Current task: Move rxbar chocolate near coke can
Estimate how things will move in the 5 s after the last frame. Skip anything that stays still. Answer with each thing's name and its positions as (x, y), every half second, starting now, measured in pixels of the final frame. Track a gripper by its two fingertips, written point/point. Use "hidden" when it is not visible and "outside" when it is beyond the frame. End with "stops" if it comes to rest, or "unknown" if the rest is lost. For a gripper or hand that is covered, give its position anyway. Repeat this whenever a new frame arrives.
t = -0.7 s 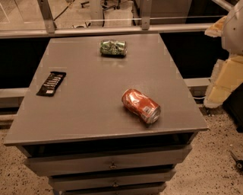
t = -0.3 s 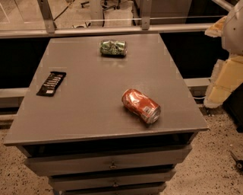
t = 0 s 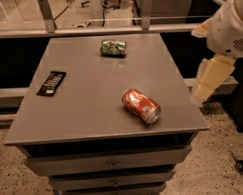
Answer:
robot gripper with yellow fingers: (195, 102)/(192, 34) (150, 93)/(151, 34) (131, 89)/(134, 33) (119, 86)/(125, 33) (96, 79)/(107, 35) (77, 81)/(90, 42) (61, 85)/(74, 48) (52, 90)/(63, 53) (47, 94)/(57, 60) (45, 94)/(53, 67) (45, 90)/(50, 74)

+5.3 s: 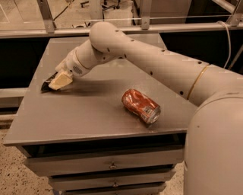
black rxbar chocolate bar: (55, 82) (76, 72) (94, 70) (105, 72) (112, 75) (113, 82) (111, 88) (110, 92) (108, 101) stops
robot gripper with yellow fingers: (51, 87)/(56, 74) (73, 73)/(74, 68) (91, 72)/(91, 67) (101, 72)/(102, 68) (107, 74)/(108, 70) (108, 80)/(109, 76) (104, 86)/(106, 82) (103, 93)/(107, 79) (100, 105)/(109, 63) (106, 102)/(116, 59) (128, 89)/(144, 45)

